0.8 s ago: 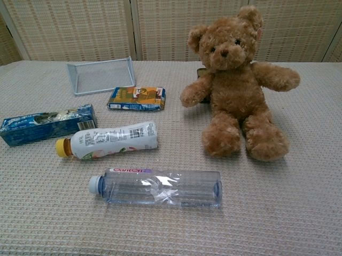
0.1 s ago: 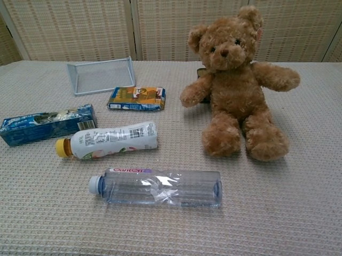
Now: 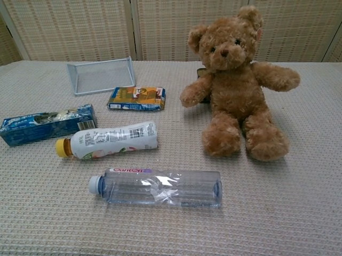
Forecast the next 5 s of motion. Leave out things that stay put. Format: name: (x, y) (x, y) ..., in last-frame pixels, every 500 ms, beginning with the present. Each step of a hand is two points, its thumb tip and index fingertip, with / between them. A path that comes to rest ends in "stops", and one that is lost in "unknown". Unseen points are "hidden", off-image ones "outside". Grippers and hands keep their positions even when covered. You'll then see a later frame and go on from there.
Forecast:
brown teddy bear: (239, 89) (239, 89) (239, 89) (239, 89) (239, 89) (240, 88) (245, 89) (252, 88) (255, 88) stops
right robot hand: outside outside (317, 94)/(309, 60) (299, 94)/(292, 66) (284, 96)/(280, 67) (285, 91)/(282, 68) (288, 89)/(286, 69) (295, 81)/(293, 62) (298, 81)/(297, 61) (297, 89)/(296, 70) (298, 91)/(298, 72)

